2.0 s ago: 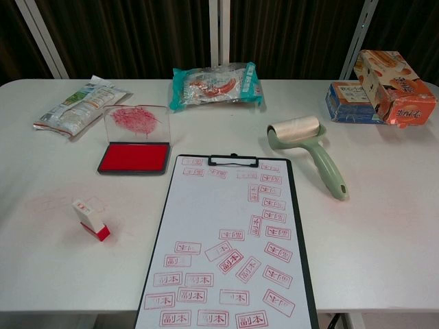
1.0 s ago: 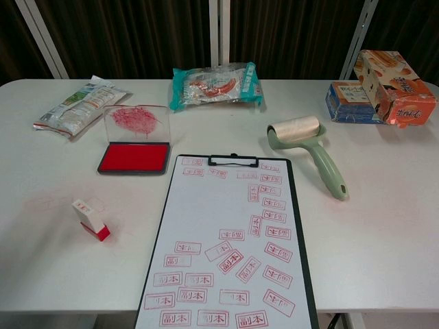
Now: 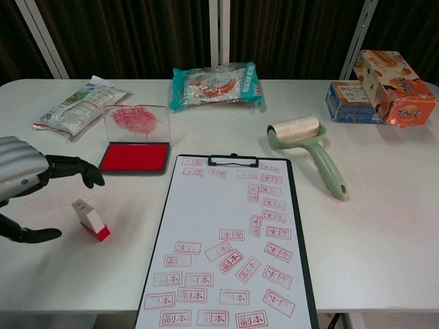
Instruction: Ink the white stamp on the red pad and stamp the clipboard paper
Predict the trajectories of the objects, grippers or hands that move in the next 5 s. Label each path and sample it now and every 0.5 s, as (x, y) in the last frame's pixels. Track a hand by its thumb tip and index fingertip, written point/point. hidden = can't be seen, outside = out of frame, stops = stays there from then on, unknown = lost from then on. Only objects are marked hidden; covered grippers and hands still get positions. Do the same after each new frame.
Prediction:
white stamp with red base: (91, 220) (91, 220) (91, 220) (91, 220) (88, 219) (96, 187) (127, 147) (139, 143) (138, 142) stops
left robot hand: (61, 233)/(104, 184) (75, 232)/(99, 206) (84, 225)/(101, 206) (89, 223)/(102, 210) (89, 223)/(95, 211) (98, 189)/(101, 178) (130, 147)/(133, 137) (144, 142)/(147, 134) (144, 140)/(145, 133) (144, 143)/(145, 136) (142, 145)/(143, 137)

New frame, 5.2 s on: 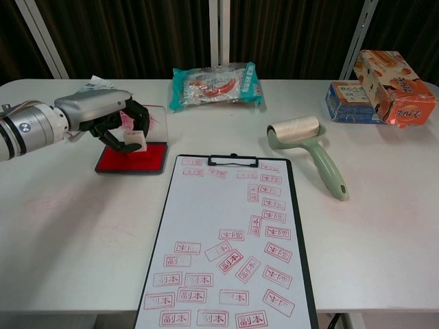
white stamp with red base: (135, 145) (136, 141) (155, 151) (176, 164) (187, 165) (192, 165) (192, 168) stops
left robot hand: (141, 146)/(143, 138) (141, 141)/(143, 133) (159, 152)/(162, 143) (180, 165)/(184, 156) (192, 166)/(195, 157) (197, 165)/(200, 157) (198, 169)/(201, 160) (199, 171)/(202, 162) (199, 173)/(202, 163) stops

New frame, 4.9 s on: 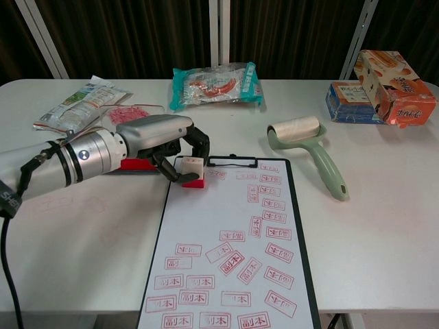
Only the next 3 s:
white stamp with red base: (193, 173) (192, 167) (134, 155) (82, 171) (60, 189) (59, 193) (61, 194)
left robot hand: (199, 175)/(202, 166) (198, 169)/(201, 159) (139, 157)/(142, 147) (87, 173)/(90, 163) (65, 191)/(67, 181) (64, 194)/(66, 184) (67, 196)/(75, 181)

